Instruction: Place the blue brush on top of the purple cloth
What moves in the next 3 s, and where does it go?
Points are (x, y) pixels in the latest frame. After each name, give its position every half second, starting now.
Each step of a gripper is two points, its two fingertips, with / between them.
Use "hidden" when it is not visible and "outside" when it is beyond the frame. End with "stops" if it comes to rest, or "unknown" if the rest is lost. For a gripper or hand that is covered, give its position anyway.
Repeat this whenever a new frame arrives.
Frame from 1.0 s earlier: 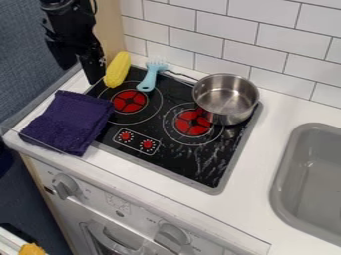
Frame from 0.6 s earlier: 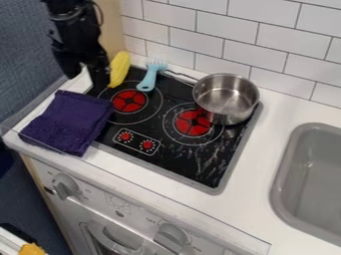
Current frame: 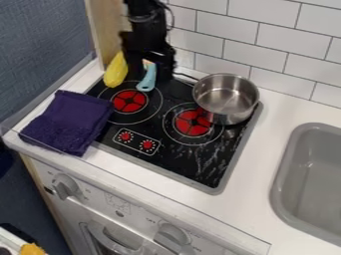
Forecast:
light blue brush: (152, 73) (148, 71) (142, 68) (146, 67) (133, 61) (87, 61) (68, 86)
black robot gripper: (135, 78)/(164, 87) (136, 78)/(166, 88) (129, 77)/(157, 86) (136, 77)/(147, 81) (121, 75)/(129, 80) (75, 79)/(83, 85) (54, 103)/(62, 110)

